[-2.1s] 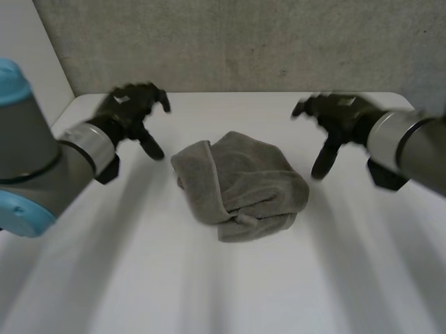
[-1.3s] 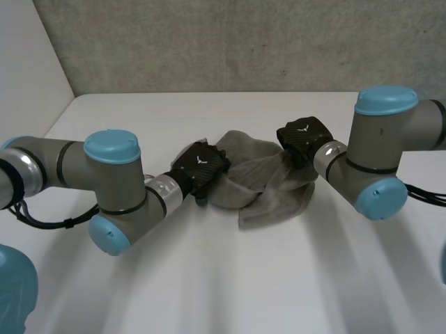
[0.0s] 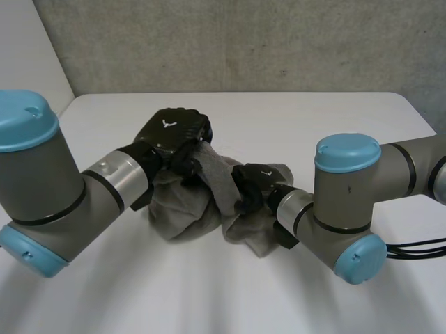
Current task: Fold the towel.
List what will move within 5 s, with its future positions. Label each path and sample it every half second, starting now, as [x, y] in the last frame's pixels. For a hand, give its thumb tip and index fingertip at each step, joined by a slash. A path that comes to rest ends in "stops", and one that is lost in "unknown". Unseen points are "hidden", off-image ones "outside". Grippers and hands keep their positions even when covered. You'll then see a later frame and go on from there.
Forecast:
gray towel: [220, 198] [211, 184] [247, 226] [242, 228] [238, 226] [235, 223] [218, 202] [209, 189] [212, 179] [216, 163] [222, 73]
left hand: [195, 169]/[207, 143] [166, 148]/[169, 128] [191, 240]/[201, 212] [157, 230]/[172, 188] [141, 215]/[156, 180] [130, 199]/[144, 175] [138, 191]/[146, 171] [145, 189]/[150, 167] [134, 176]/[137, 155] [117, 159]/[118, 136] outside
right hand: [243, 208]/[239, 189] [268, 154]/[266, 141] [293, 223]/[262, 190] [289, 238]/[263, 203] [294, 246]/[271, 214] [301, 253]/[282, 226] [305, 206]/[279, 172] [291, 190]/[268, 149] [291, 169]/[277, 138] [307, 118]/[299, 101] [369, 13]/[362, 1]

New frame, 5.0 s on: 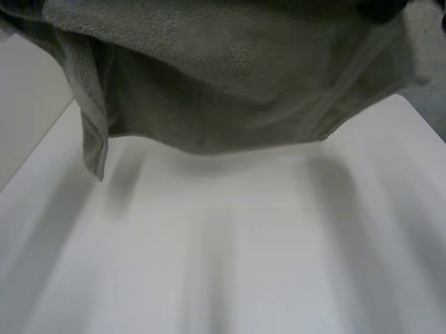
gray towel: [222, 73] [203, 182] [204, 186] [201, 187] [215, 138] [220, 107] [203, 104] [192, 127] [205, 167] [202, 168] [202, 169]
left hand: outside [105, 166]/[110, 146] [108, 180]/[114, 164] [107, 184]/[111, 168] [65, 109]/[67, 81] [56, 63]/[60, 38] [87, 79]/[94, 63] [104, 139]/[110, 119] [108, 195]/[121, 166] [123, 201]/[141, 171] [123, 206]/[140, 183]
right hand: [369, 13]/[362, 1] [322, 166]/[304, 152] [320, 174]/[302, 160] [323, 173]/[305, 160] [346, 84]/[329, 65] [347, 33]/[332, 13] [316, 71]/[304, 52] [299, 150]/[285, 133] [305, 192]/[290, 177] [309, 191]/[294, 177] [313, 190]/[298, 176]

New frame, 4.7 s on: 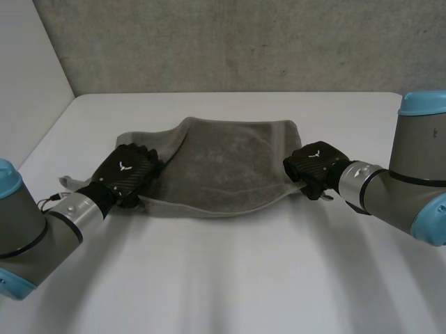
gray towel: [201, 169] [202, 169] [202, 171] [202, 175] [214, 141] [217, 173] [199, 36] [199, 166] [197, 173] [193, 173] [191, 174]
left hand: [135, 203]/[155, 177] [115, 207]/[130, 187] [100, 213]/[111, 197] [103, 227]/[117, 209] [75, 146]/[86, 129] [80, 125]/[86, 108] outside [105, 174]/[111, 159] [107, 200]/[118, 182] [104, 215]/[117, 199] [99, 224]/[114, 208]
right hand: [308, 193]/[293, 179] [316, 187]/[302, 173] [322, 183]/[309, 169] [322, 185]/[310, 171] [345, 118]/[332, 100] [339, 99]/[323, 80] outside [311, 177]/[297, 163] [316, 186]/[301, 172] [320, 188]/[306, 173] [323, 189]/[309, 174]

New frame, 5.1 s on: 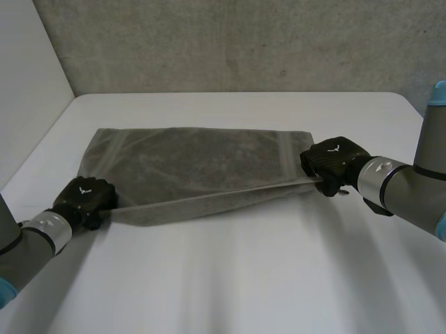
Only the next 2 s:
gray towel: [191, 174] [190, 173] [197, 160] [206, 166] [215, 172]
left hand: [98, 223]/[113, 207] [91, 221]/[104, 205] [66, 188]/[75, 170] [85, 173]/[94, 156] [104, 157]/[114, 143]
right hand: [323, 189]/[309, 174] [323, 190]/[309, 175] [339, 170]/[328, 156] [337, 163]/[324, 147] [336, 155]/[321, 139]

